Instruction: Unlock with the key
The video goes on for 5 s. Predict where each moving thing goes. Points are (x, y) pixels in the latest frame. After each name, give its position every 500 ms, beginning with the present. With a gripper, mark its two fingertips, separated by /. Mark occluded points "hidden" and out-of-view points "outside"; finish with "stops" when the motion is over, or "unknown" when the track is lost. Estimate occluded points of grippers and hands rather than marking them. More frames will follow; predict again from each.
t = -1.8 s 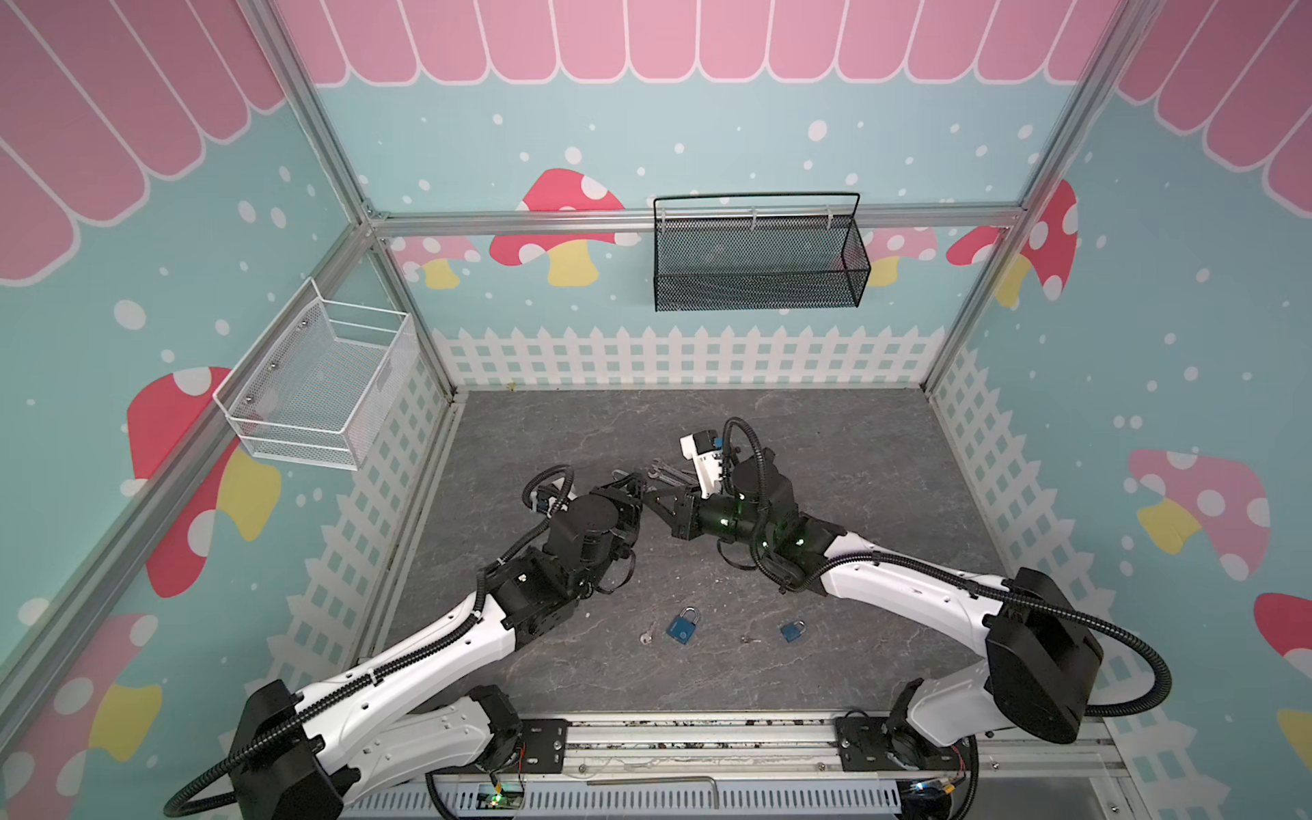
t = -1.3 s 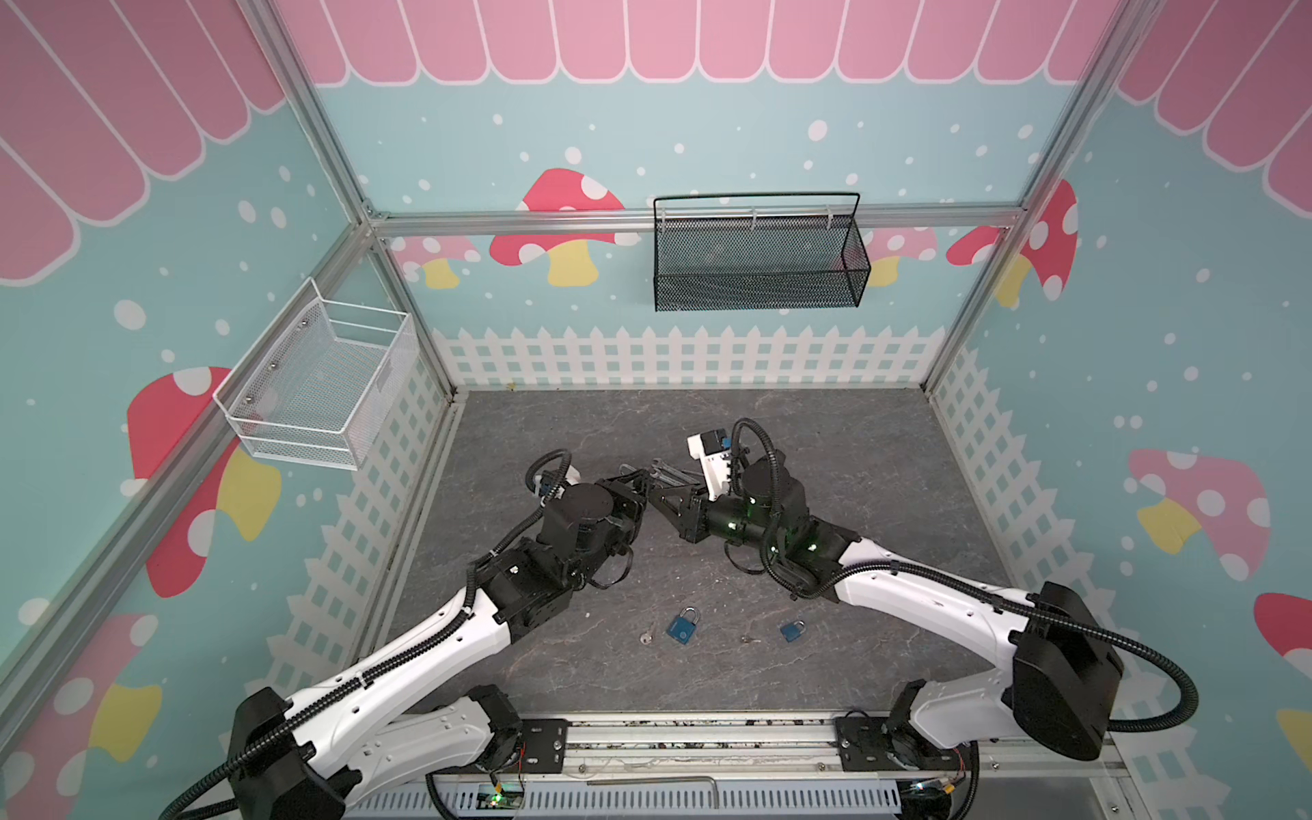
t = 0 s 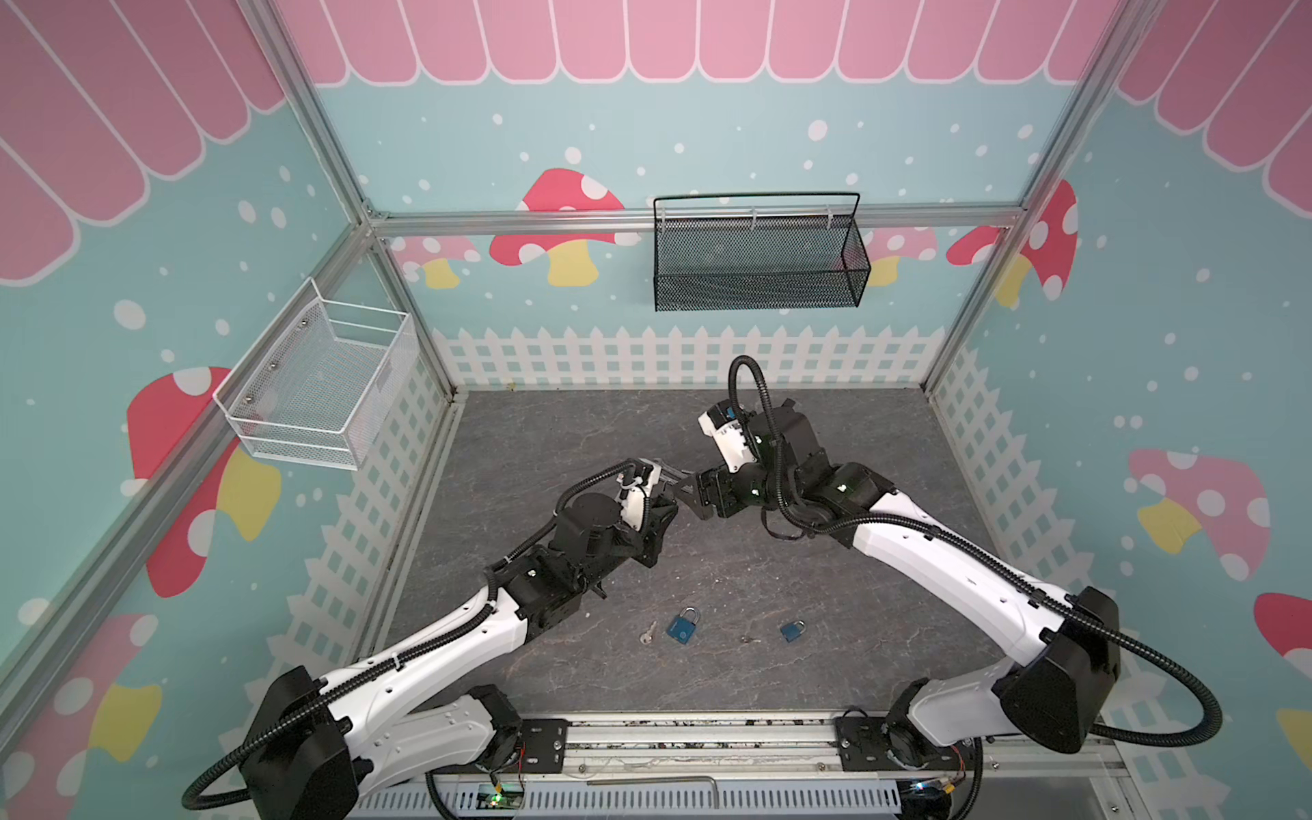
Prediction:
small black padlock: (668, 504) (672, 503) (670, 502) (666, 505) (662, 508) hidden hidden (640, 545) (640, 545) hidden (640, 545)
robot's left gripper: (662, 502)/(674, 508) (665, 502)/(676, 509) (663, 504)/(674, 512) (659, 503)/(670, 509) (649, 517)/(661, 519) (637, 546)/(649, 545) (631, 550)/(648, 547) (600, 524)/(619, 516) (569, 540)/(587, 530) (553, 555)/(569, 543) (545, 561)/(562, 548)
robot's right gripper: (675, 488)/(711, 471) (672, 479)/(710, 460) (682, 475)/(722, 454) (697, 489)/(736, 469) (730, 509)/(770, 497) (729, 526)/(767, 516) (725, 529)/(762, 520) (678, 575)/(713, 559) (636, 634)/(673, 614) (620, 642)/(657, 621) (615, 648)/(651, 625)

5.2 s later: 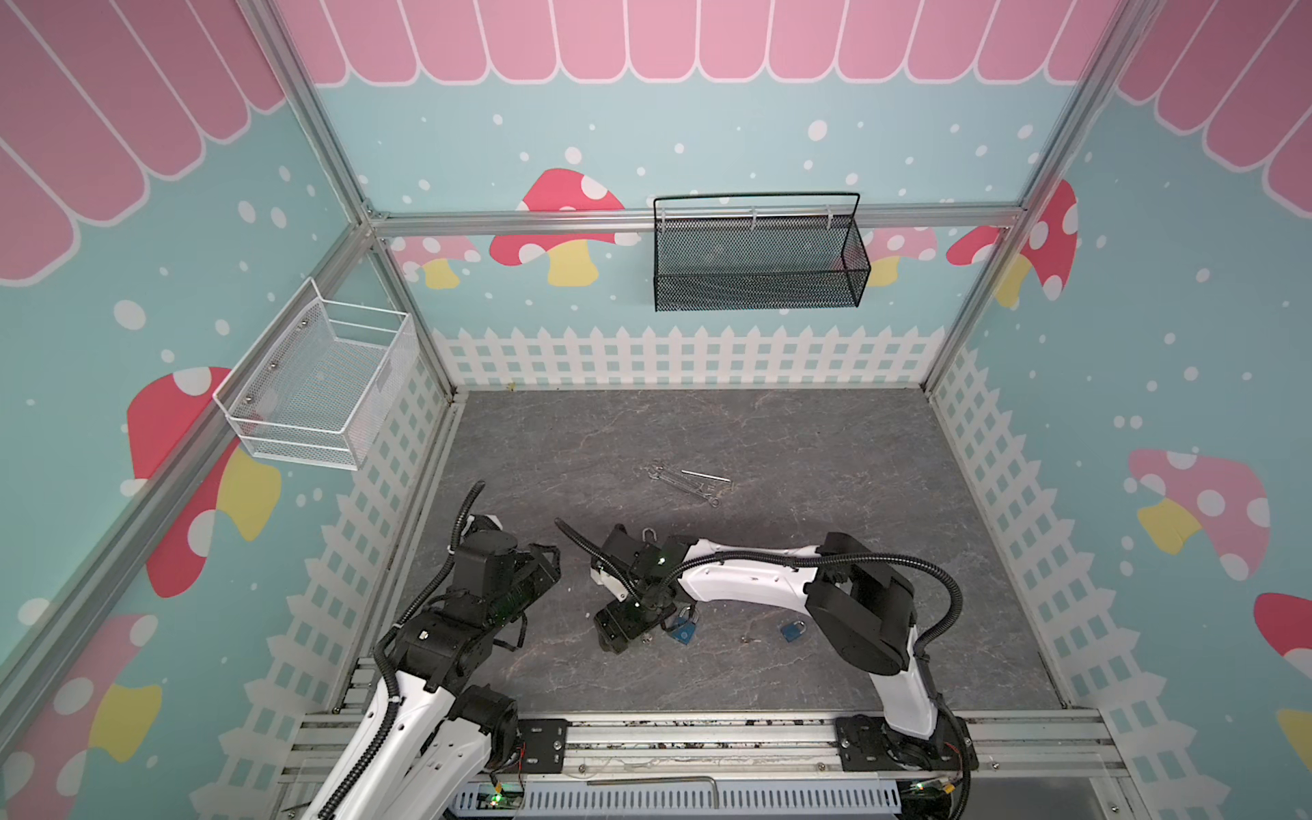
silver key: (648, 633) hidden hidden hidden hidden (637, 633) (646, 600) (657, 571) (665, 553) (668, 544) (676, 523)
robot's left gripper: (540, 565)/(556, 551) (538, 570)/(553, 556) (551, 573)/(565, 560) (556, 574)/(570, 561) (558, 577)/(572, 565) (560, 579)/(573, 566) (565, 575)/(578, 562) (623, 559)/(635, 553) (651, 548)/(660, 546) (641, 547)/(651, 545) (637, 526)/(655, 532)
robot's right gripper: (604, 646)/(639, 621) (623, 635)/(653, 609) (642, 634)/(657, 621) (645, 638)/(656, 629) (645, 638)/(651, 634) (644, 634)/(645, 634) (650, 611)/(651, 611) (664, 558)/(665, 558) (666, 551)/(666, 551) (670, 547)/(670, 547) (682, 524)/(682, 524)

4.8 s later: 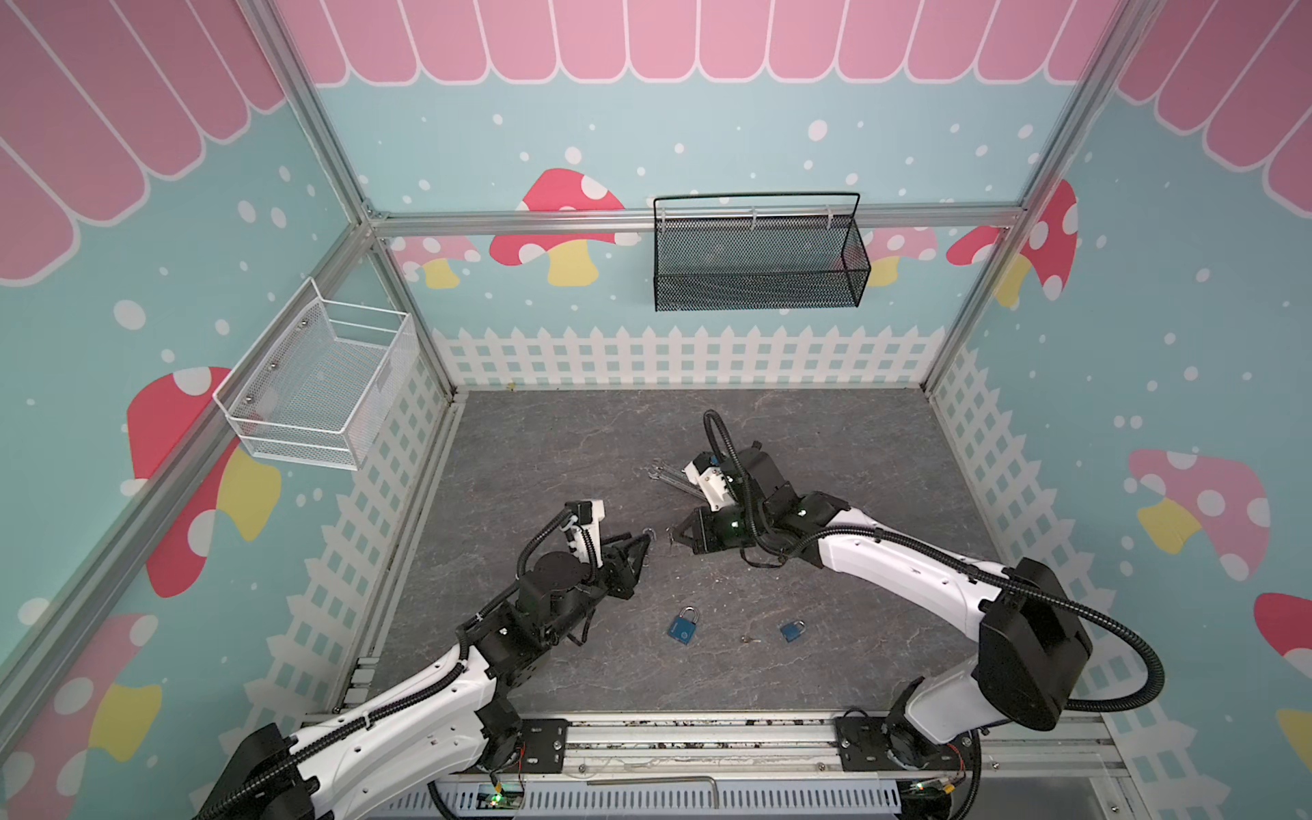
silver key: (670, 535) (684, 504) (690, 495) (693, 492) (695, 490) (701, 480) (701, 494) (703, 501) (706, 502) (706, 492) (704, 479)
robot's left gripper: (633, 535)/(648, 538) (663, 522)/(683, 533) (681, 498)/(698, 506) (691, 500)/(698, 503) (697, 500)/(697, 500) (694, 502)/(694, 502) (705, 518)/(705, 519) (713, 519)/(713, 519) (713, 523)/(713, 523) (703, 510)/(714, 523) (662, 498)/(679, 498)
robot's right gripper: (675, 535)/(676, 535) (690, 506)/(691, 506) (691, 499)/(692, 499) (694, 495)/(695, 495) (696, 494)/(696, 494) (698, 480)/(709, 480) (699, 498)/(708, 488) (701, 507)/(704, 500) (706, 505)/(707, 503) (708, 496)/(708, 495) (712, 466)/(712, 466)

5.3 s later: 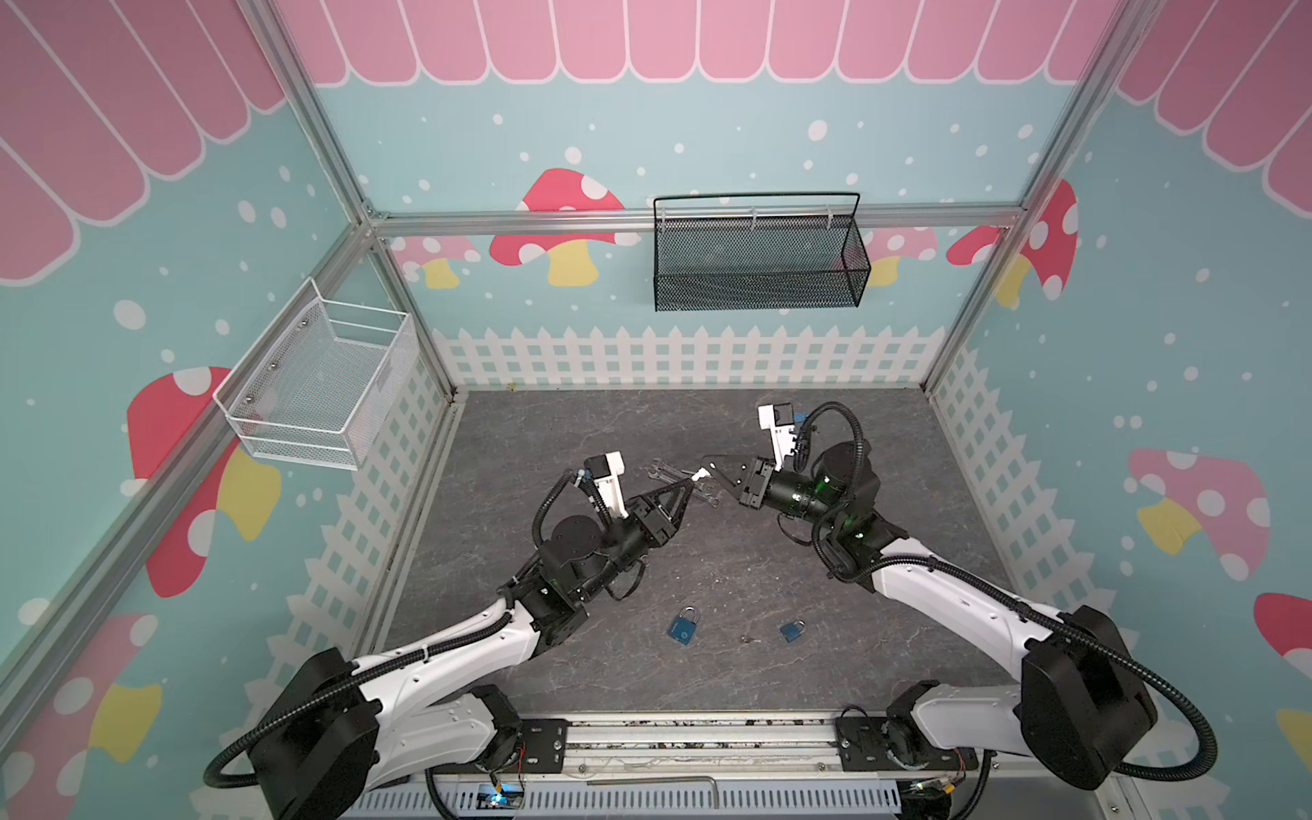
silver key: (703, 471) (703, 469) (704, 469) (711, 477) (717, 487) (720, 497) (720, 498) (718, 500) (722, 499) (739, 541) (747, 562)
robot's left gripper: (680, 487)/(691, 483) (690, 473)/(694, 471) (695, 469)/(695, 469) (698, 461)/(698, 461) (708, 487)/(708, 487) (716, 494)/(716, 494) (715, 494)/(715, 494) (714, 493)/(714, 493) (694, 485)/(709, 491) (671, 569)/(698, 575) (669, 624)/(696, 634)
robot's right gripper: (704, 460)/(704, 460) (701, 460)/(702, 460) (703, 456)/(703, 456) (705, 466)/(712, 464) (722, 494)/(724, 484) (722, 502)/(721, 496) (722, 503)/(721, 499) (722, 502)/(722, 501) (725, 498)/(725, 498) (745, 542)/(746, 542) (751, 558)/(752, 558)

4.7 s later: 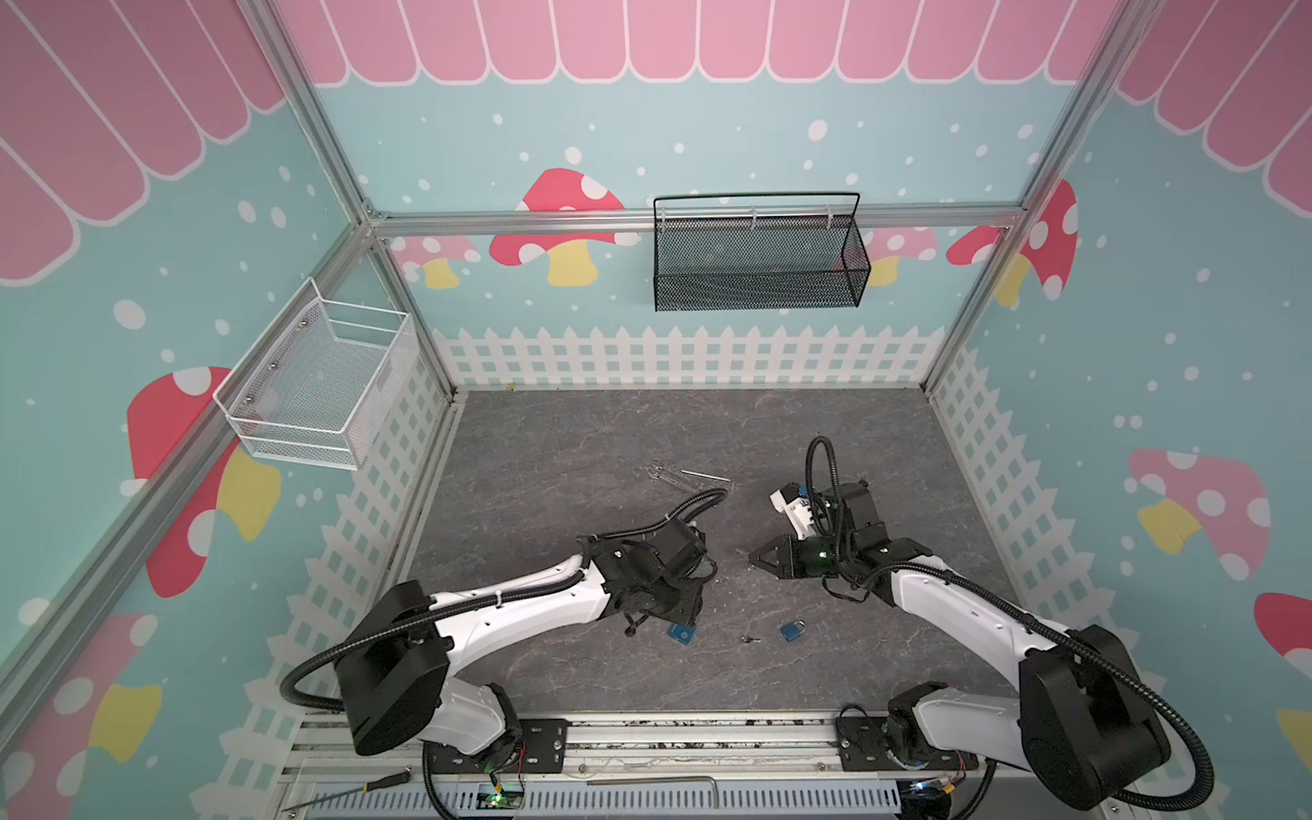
silver key: (746, 562) (748, 562) (746, 562) (750, 560) (752, 543) (736, 539) (707, 551) (701, 545) (695, 539) stops
large blue padlock: (683, 625) hidden hidden hidden hidden hidden hidden hidden (679, 521) stops
robot's left gripper: (671, 598)/(699, 607) (674, 627)/(701, 637) (679, 627)/(700, 636) (680, 626)/(696, 634) (663, 605)/(680, 608) (666, 547)/(679, 538) (674, 540)/(682, 526) (676, 533)/(683, 520) stops
robot's right gripper: (751, 559)/(751, 559) (751, 559)/(752, 559) (751, 560)/(751, 560) (753, 558)/(753, 558) (758, 546)/(758, 546) (744, 544)/(745, 544) (713, 558)/(714, 558) (703, 550)/(703, 550) (699, 543)/(700, 543) stops

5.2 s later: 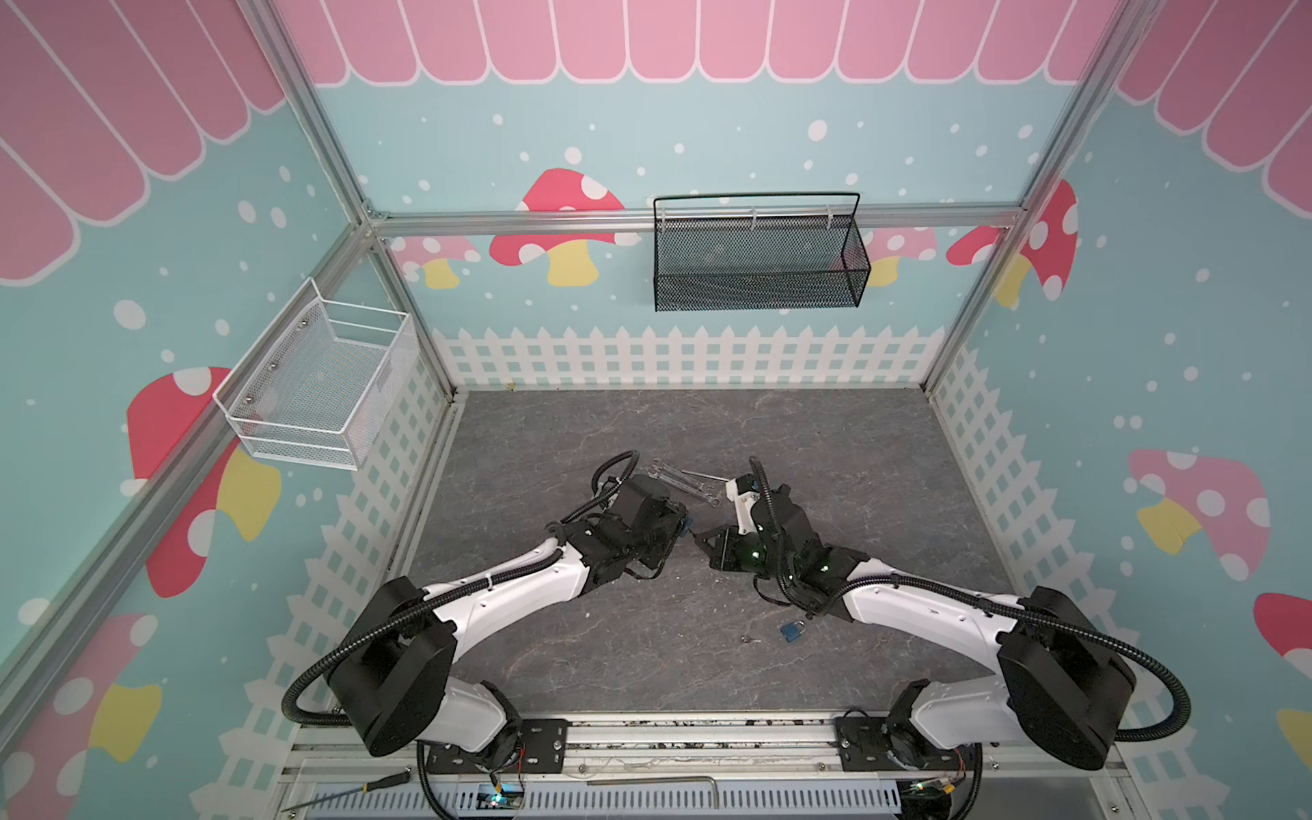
silver key: (691, 533) (693, 525) (696, 525) (692, 528) (691, 533) (689, 525) (702, 506) (706, 489) (691, 476) stops
robot's left gripper: (678, 529)/(685, 515) (684, 522)/(690, 508) (690, 527)/(698, 514) (686, 528)/(692, 515) (684, 531)/(691, 518) (684, 523)/(690, 509) (679, 515)/(686, 502) (649, 508)/(662, 503) (664, 509)/(678, 514) stops
robot's right gripper: (698, 538)/(699, 539) (699, 530)/(700, 530) (701, 527)/(702, 528) (694, 529)/(695, 529) (693, 533)/(694, 534) (693, 526)/(693, 526) (691, 511)/(695, 516) (712, 476)/(731, 477) (691, 476)/(715, 465) (679, 468)/(705, 453) (684, 469)/(712, 454)

